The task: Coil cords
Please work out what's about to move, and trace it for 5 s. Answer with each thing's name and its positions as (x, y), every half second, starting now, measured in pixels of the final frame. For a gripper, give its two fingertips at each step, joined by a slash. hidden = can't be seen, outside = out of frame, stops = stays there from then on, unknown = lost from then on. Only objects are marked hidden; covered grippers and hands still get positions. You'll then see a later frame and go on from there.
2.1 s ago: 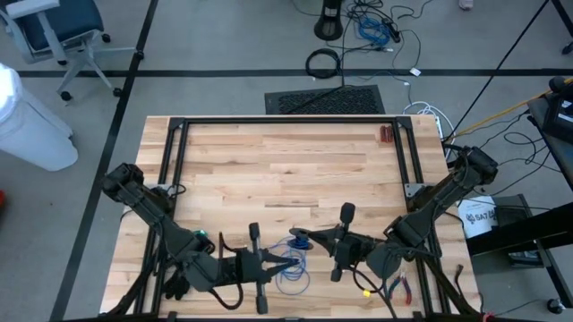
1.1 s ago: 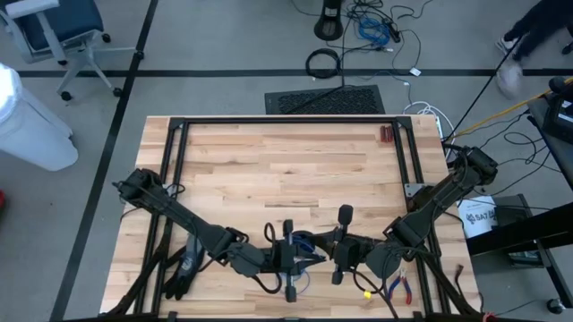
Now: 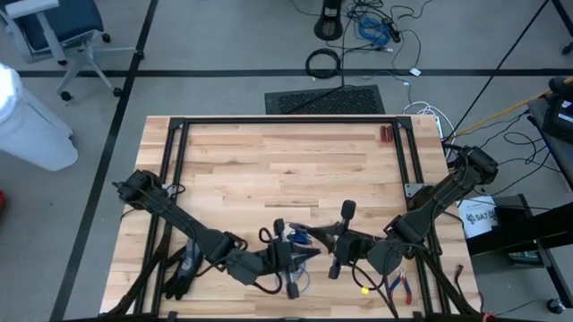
blue wire spool: (299, 235) (299, 235) (300, 238) (302, 234) (305, 233) (308, 234) (310, 235) (312, 237) (310, 234) (310, 236) (312, 241)
robot's left gripper: (321, 249)/(321, 249) (319, 244)/(321, 252) (321, 255)/(323, 264) (323, 252)/(325, 261) (319, 273)/(319, 283) (320, 265)/(321, 276) (327, 273)/(326, 284) (327, 278)/(325, 292) (322, 276)/(320, 300) stops

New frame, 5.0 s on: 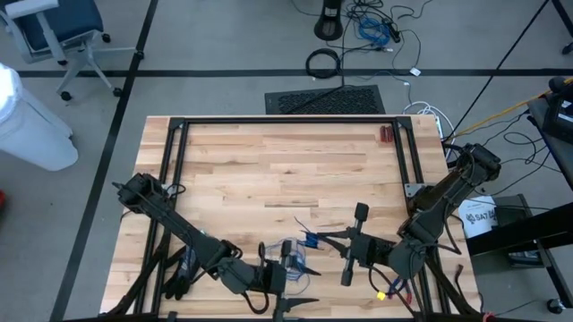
robot's left gripper: (321, 277)/(319, 302) (318, 283)/(315, 308) (313, 289)/(310, 315) (299, 273)/(301, 294) (288, 276)/(288, 277) (289, 266)/(289, 266) (302, 261)/(302, 261) (312, 245)/(312, 245) (324, 266)/(324, 267) (327, 270)/(328, 281) (324, 283)/(324, 297)

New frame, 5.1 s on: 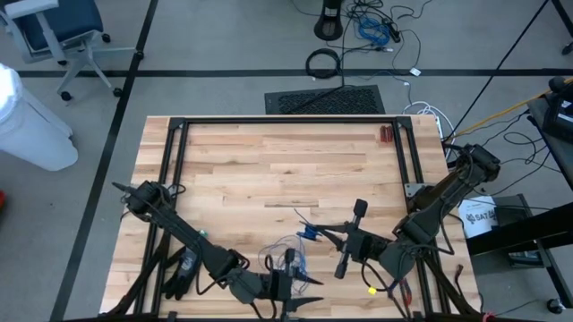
blue wire spool: (310, 233) (323, 241) (325, 241) (326, 241) (330, 244) (330, 245) (330, 245) (330, 245) (329, 246) (324, 246) (313, 240)
robot's left gripper: (323, 287)/(322, 300) (298, 277)/(300, 291) (282, 259)/(285, 273) (299, 260)/(302, 272) (314, 250)/(320, 268) (322, 251)/(328, 269) (326, 257)/(328, 265) (325, 259)/(326, 259) (293, 245)/(294, 245) (280, 253)/(280, 253) (286, 261)/(286, 261)
robot's right gripper: (316, 226)/(316, 226) (330, 234)/(330, 234) (331, 234)/(331, 234) (332, 234)/(332, 234) (336, 237)/(336, 237) (336, 237)/(336, 237) (336, 237)/(336, 237) (336, 237)/(336, 237) (336, 239)/(336, 239) (332, 241)/(332, 241) (317, 237)/(317, 237)

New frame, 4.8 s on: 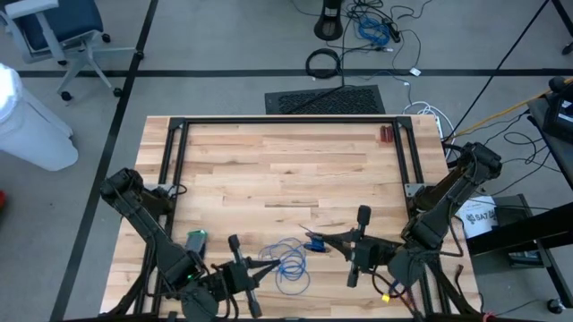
blue wire spool: (317, 243) (307, 235) (300, 232) (300, 231) (310, 237) (318, 244) (323, 248) (325, 251) (325, 251) (329, 257) (328, 258)
robot's left gripper: (281, 262)/(281, 262) (300, 256)/(300, 256) (312, 255)/(312, 256) (316, 256)/(317, 256) (315, 263)/(316, 270) (316, 263)/(316, 272) (320, 275)/(320, 283) (324, 273)/(324, 280) (323, 273)/(323, 274) (318, 260)/(318, 260) (328, 253)/(329, 253)
robot's right gripper: (323, 238)/(323, 238) (312, 230)/(312, 230) (306, 227)/(306, 227) (306, 226)/(306, 226) (315, 230)/(315, 230) (326, 237)/(326, 237) (330, 242)/(330, 242) (332, 244)/(332, 244) (332, 245)/(332, 245) (336, 249)/(336, 249) (335, 249)/(335, 249)

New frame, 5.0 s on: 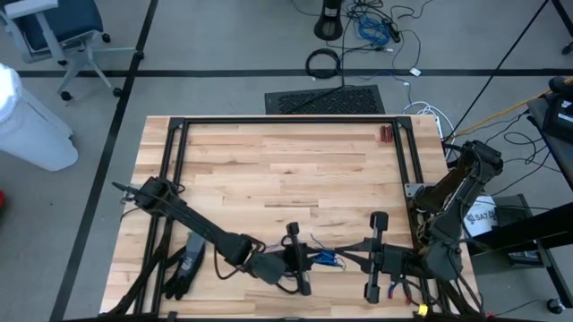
blue wire spool: (328, 258) (335, 261) (342, 264) (346, 265) (340, 264) (333, 264) stops
robot's left gripper: (328, 253)/(329, 253) (328, 252)/(328, 252) (320, 252)/(320, 252) (308, 250)/(308, 250) (298, 249)/(298, 249) (300, 268)/(300, 270) (312, 274)/(312, 286) (318, 272)/(318, 283) (320, 276)/(320, 287) (320, 275)/(320, 283) (320, 278)/(320, 278)
robot's right gripper: (335, 249)/(335, 249) (334, 255)/(334, 255) (351, 256)/(351, 256) (355, 258)/(355, 258) (346, 259)/(346, 259) (338, 255)/(338, 255) stops

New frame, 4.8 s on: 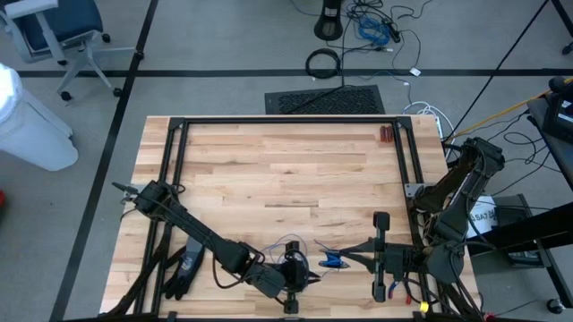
blue wire spool: (334, 259) (334, 261) (334, 263) (334, 265) (322, 253) (315, 248) (311, 247) (316, 256) (325, 270) (326, 276) (328, 284)
robot's left gripper: (320, 277)/(320, 280) (314, 271)/(314, 272) (296, 260)/(296, 260) (279, 257)/(280, 257) (280, 263)/(280, 263) (283, 269)/(283, 269) (279, 281)/(279, 281) (274, 285)/(274, 285) (270, 280)/(270, 280) (267, 292)/(267, 293) (264, 306)/(264, 306)
robot's right gripper: (340, 252)/(340, 252) (340, 252)/(340, 252) (340, 253)/(340, 253) (339, 257)/(339, 257) (329, 248)/(329, 248) (311, 235)/(311, 235) (311, 237)/(311, 237) (322, 251)/(322, 251) (331, 264)/(331, 264) (333, 270)/(333, 270) (332, 274)/(332, 274)

